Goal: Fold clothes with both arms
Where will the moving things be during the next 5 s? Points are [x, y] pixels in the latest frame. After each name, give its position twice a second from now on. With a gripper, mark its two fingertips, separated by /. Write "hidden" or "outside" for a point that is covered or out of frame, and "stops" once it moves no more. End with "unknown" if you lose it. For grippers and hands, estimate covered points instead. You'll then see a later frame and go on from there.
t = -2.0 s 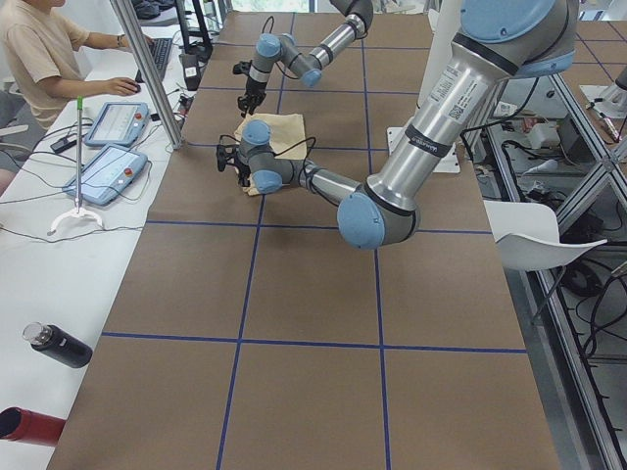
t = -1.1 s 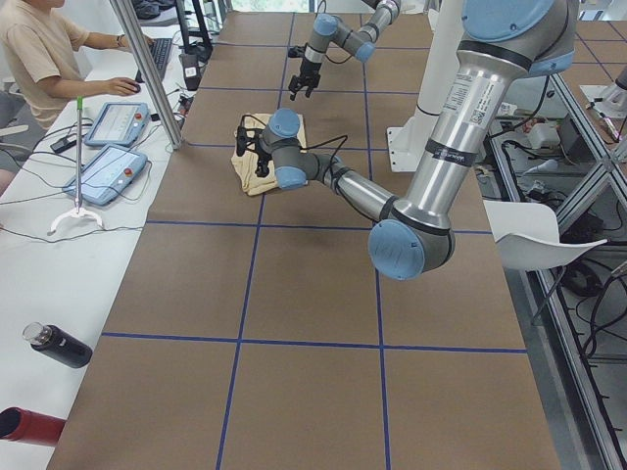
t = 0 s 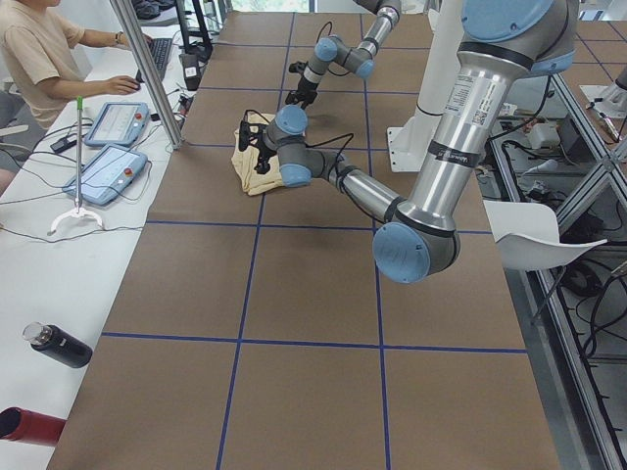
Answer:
pale yellow shirt: [270, 151] [270, 151] [270, 151] [276, 149] [284, 147] [294, 145] [308, 143] [322, 140] [335, 138] stops
robot's left gripper: [256, 169]/[258, 146] [256, 168]/[257, 146] [255, 168]/[256, 146] [256, 168]/[257, 146] [256, 165]/[258, 143] [262, 150]/[264, 127] [276, 136]/[277, 113] [298, 139]/[294, 114] [328, 155]/[321, 134] [338, 168]/[331, 150] [334, 175]/[328, 159]
robot's right gripper: [288, 113]/[301, 111] [288, 114]/[301, 112] [288, 116]/[299, 114] [295, 117]/[296, 117] [303, 109]/[303, 109] [336, 103]/[336, 103] [381, 109]/[382, 109] [380, 103]/[386, 100] [345, 92]/[358, 90] [326, 97]/[339, 94] [324, 100]/[337, 96]

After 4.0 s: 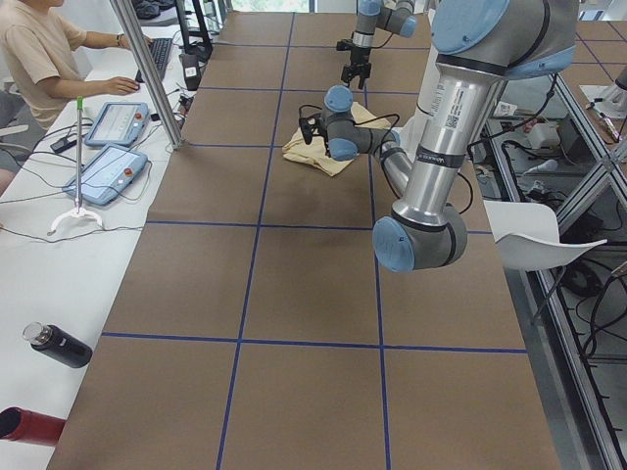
pale yellow shirt: [335, 138] [335, 138] [335, 138] [335, 138] [335, 138] [328, 139] [312, 140] [309, 146] [306, 151] stops
robot's left gripper: [327, 154]/[320, 133] [338, 167]/[331, 149] [334, 175]/[328, 159] [333, 176]/[328, 163] [330, 173]/[329, 168] [322, 166]/[322, 165] [274, 157]/[274, 157] [251, 161]/[249, 150] [265, 151]/[262, 134] stops
robot's right gripper: [347, 93]/[360, 90] [326, 97]/[339, 94] [324, 100]/[337, 96] [324, 101]/[337, 97] [324, 101]/[337, 97] [323, 101]/[336, 97] [323, 100]/[336, 97] [323, 101]/[336, 97] [334, 117]/[346, 114] [340, 127]/[352, 124] [339, 128]/[351, 125]

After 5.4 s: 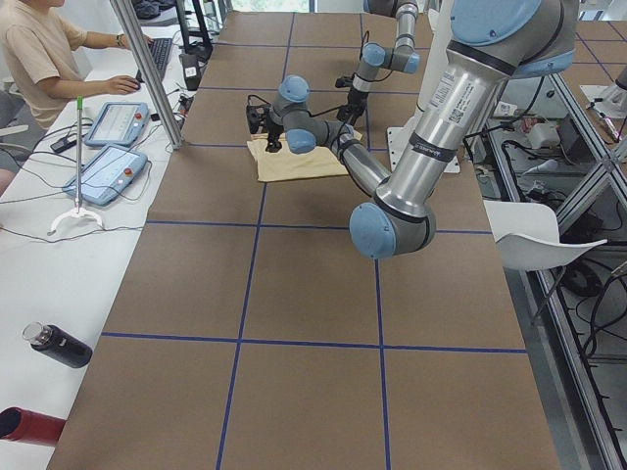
robot's left gripper: [267, 150]/[264, 133] [267, 150]/[264, 133] [267, 149]/[264, 132] [268, 147]/[265, 130] [274, 144]/[270, 127] [313, 142]/[305, 120] [345, 154]/[334, 134] [365, 167]/[353, 151] [371, 169]/[360, 155] [370, 171]/[361, 158] [365, 165]/[364, 164]
robot's right gripper: [339, 128]/[351, 125] [340, 130]/[351, 126] [340, 131]/[350, 128] [345, 130]/[345, 130] [347, 127]/[347, 127] [352, 126]/[352, 126] stops

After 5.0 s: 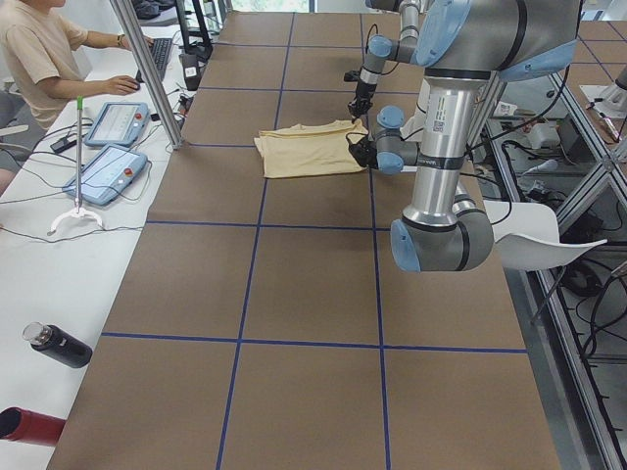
pale yellow shirt: [312, 150] [313, 147] [311, 147] [303, 149] [295, 152] [288, 154] stops
robot's left gripper: [365, 166]/[364, 164] [370, 152]/[369, 151] [347, 141]/[347, 140] [300, 149]/[300, 148] [279, 159]/[279, 158] [264, 170]/[262, 164] [260, 169]/[255, 149] [266, 172]/[269, 152] [258, 204]/[271, 184] [250, 255]/[271, 233] [264, 300]/[285, 274]
robot's right gripper: [354, 124]/[354, 124] [355, 117]/[355, 117] [338, 107]/[339, 107] [299, 113]/[299, 113] [279, 128]/[280, 128] [254, 121]/[261, 119] [240, 106]/[258, 102] [259, 94]/[270, 87] [264, 62]/[269, 54] [274, 34]/[274, 25] [295, 15]/[293, 7]

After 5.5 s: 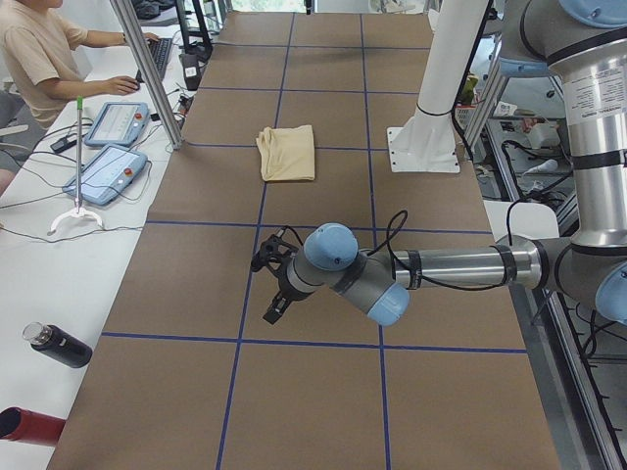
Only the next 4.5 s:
robot's left gripper: [269, 314]/[289, 286] [274, 315]/[293, 286] [271, 303]/[291, 275] [271, 294]/[292, 266] [271, 290]/[292, 263] [271, 287]/[292, 261] [269, 285]/[291, 258] [268, 282]/[290, 256] stops

